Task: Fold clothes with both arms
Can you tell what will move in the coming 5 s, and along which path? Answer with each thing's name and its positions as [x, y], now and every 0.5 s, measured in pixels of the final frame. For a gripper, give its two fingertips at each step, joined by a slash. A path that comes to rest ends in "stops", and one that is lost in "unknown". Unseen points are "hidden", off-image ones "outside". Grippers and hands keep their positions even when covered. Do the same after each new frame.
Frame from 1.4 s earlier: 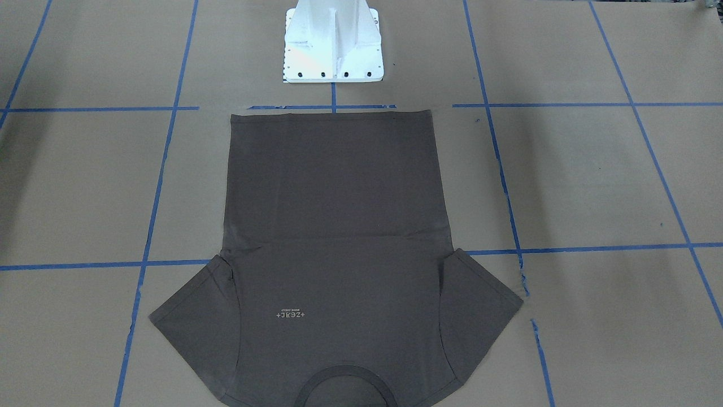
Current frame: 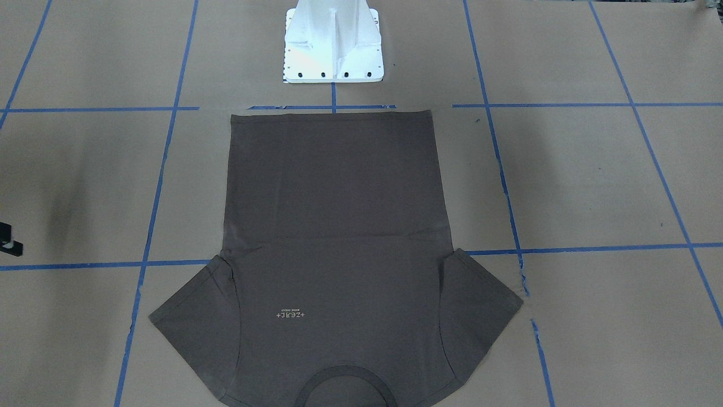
robot's left gripper: outside outside/[705, 204] outside/[702, 205] outside/[701, 205] outside/[701, 205] outside/[701, 205] outside/[702, 206] outside/[702, 206] outside/[705, 206] outside/[704, 207] outside/[684, 216]
robot's right gripper: [22, 252]/outside [134, 308]/[86, 317] [178, 316]/[132, 322] [178, 316]/[134, 322] [176, 317]/[136, 321] [168, 318]/[147, 321] [162, 320]/[161, 320] [201, 320]/[200, 320] [279, 298]/[278, 299] [302, 289]/[282, 298] [297, 292]/[251, 303]

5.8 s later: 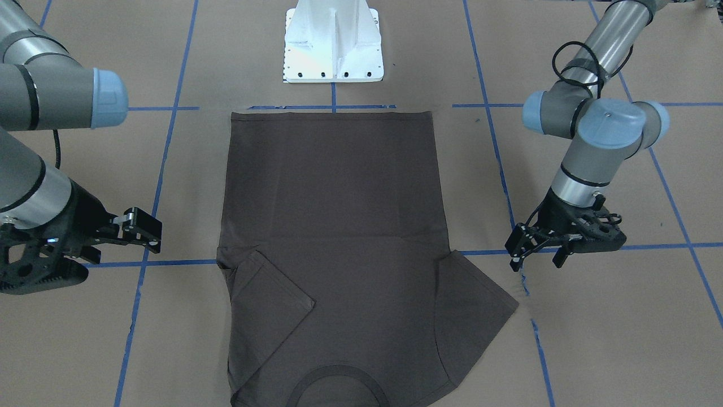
robot's left gripper: [557, 266]/[517, 268] [543, 293]/[504, 298] [535, 305]/[497, 310] [528, 305]/[492, 310] [523, 305]/[491, 309] [515, 308]/[493, 311] [501, 311]/[499, 311] [463, 317]/[462, 317] [404, 319]/[402, 319] [390, 318]/[389, 319] [388, 319]/[384, 320]
robot's right gripper: [159, 249]/[104, 260] [143, 236]/[88, 247] stops

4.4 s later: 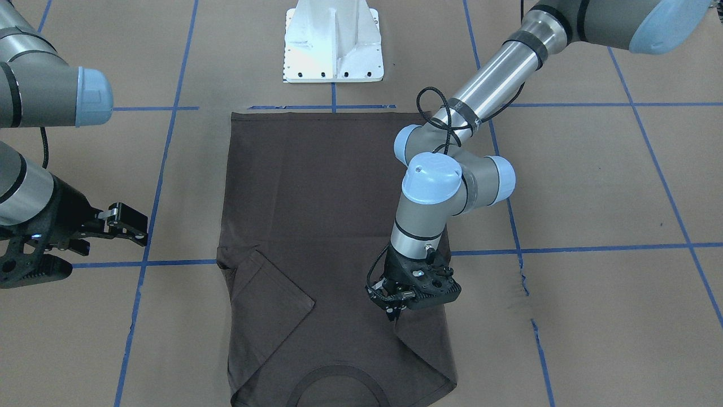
robot's left gripper: [392, 318]/[391, 319] [387, 320]/[386, 320] [395, 312]/[364, 318] [405, 269]/[364, 272] [442, 198]/[396, 197] [445, 172]/[398, 170] [445, 171]/[397, 169] [445, 170]/[397, 168] [445, 170]/[397, 168] [444, 170]/[397, 168] [441, 150]/[398, 151]
robot's right gripper: [144, 241]/[91, 250] [145, 241]/[91, 250] [146, 238]/[93, 247] [182, 197]/[134, 203] [235, 158]/[197, 158] [262, 134]/[229, 133] [256, 125]/[223, 122] [253, 121]/[222, 117] [246, 118]/[234, 116] [240, 116]/[239, 116] [244, 112]/[243, 112]

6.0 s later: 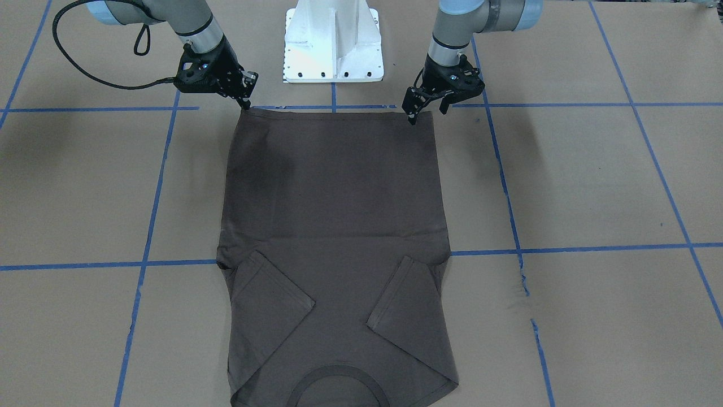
dark brown T-shirt: [337, 267] [337, 267] [337, 267] [337, 267] [337, 267] [337, 266] [336, 258] [336, 221] [337, 187] [338, 207] [340, 229]
robot's left gripper: [441, 115]/[411, 124] [441, 116]/[413, 125] [440, 112]/[412, 121] [441, 113]/[414, 123] [435, 116]/[416, 123] [423, 118]/[422, 118] [420, 102]/[419, 102] [413, 60]/[412, 60] [408, 27]/[407, 27] [417, 64]/[416, 64] [441, 150]/[439, 150]
robot's right gripper: [248, 109]/[247, 109] [249, 109]/[248, 109] [248, 109]/[248, 109] [247, 109]/[246, 109] [246, 110]/[246, 110] [246, 110]/[245, 110] [243, 102]/[242, 102] [223, 65]/[223, 65] [219, 50]/[218, 50] [216, 104]/[215, 104] [217, 190]/[216, 190]

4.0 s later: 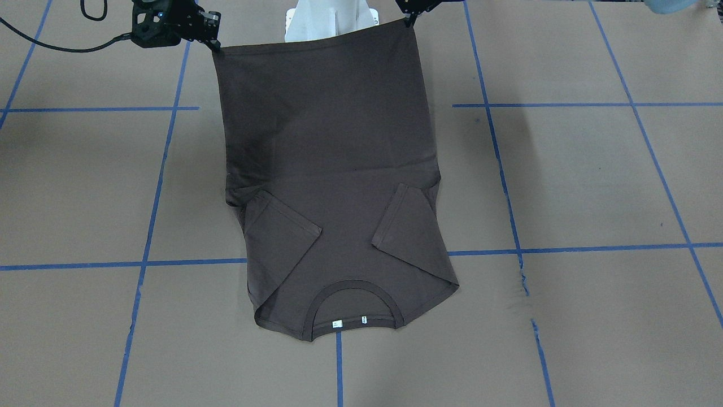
dark brown T-shirt: [337, 187] [338, 208] [340, 229] [341, 242] [341, 246] [341, 249] stops
robot's left gripper: [408, 27]/[407, 27] [418, 66]/[417, 66] [441, 152]/[440, 152] [464, 212]/[463, 212] [473, 237]/[472, 237] [474, 256]/[473, 256] [480, 265]/[479, 266] [472, 266]/[471, 266] [478, 265]/[457, 269] [487, 260]/[446, 268] [483, 255]/[442, 263]
robot's right gripper: [219, 51]/[218, 51] [216, 106]/[215, 106] [217, 192]/[216, 192] [224, 262]/[223, 263] [231, 301]/[230, 302] [232, 306]/[231, 307] [230, 308]/[229, 308] [234, 307]/[233, 307] [236, 305]/[232, 306] [258, 284]/[218, 290] [264, 227]/[224, 232]

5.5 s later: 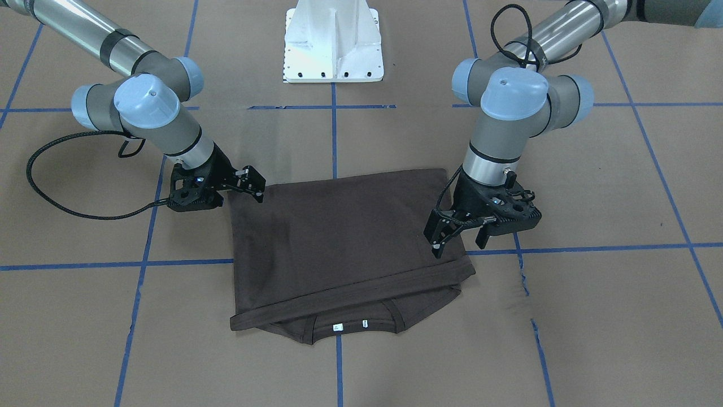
dark brown T-shirt: [346, 252] [345, 252] [343, 251] [342, 251] [306, 210] [286, 184] [279, 169] [272, 156] [272, 156] [281, 161] [294, 169]
robot's left gripper: [477, 249]/[437, 257] [477, 248]/[436, 256] [475, 246]/[435, 254] [474, 245]/[433, 252] [469, 241]/[428, 248] [464, 237]/[423, 242] [429, 197]/[391, 203] [399, 143]/[370, 152] [390, 135]/[368, 144] [383, 143]/[377, 145] [388, 156]/[388, 156]
robot's right gripper: [260, 201]/[224, 205] [258, 197]/[223, 200] [248, 197]/[235, 198] [240, 192]/[239, 192] [219, 131]/[218, 131] [233, 65]/[230, 66] [255, 66]/[228, 71] [266, 77]/[234, 86] [268, 80]/[235, 89] stops

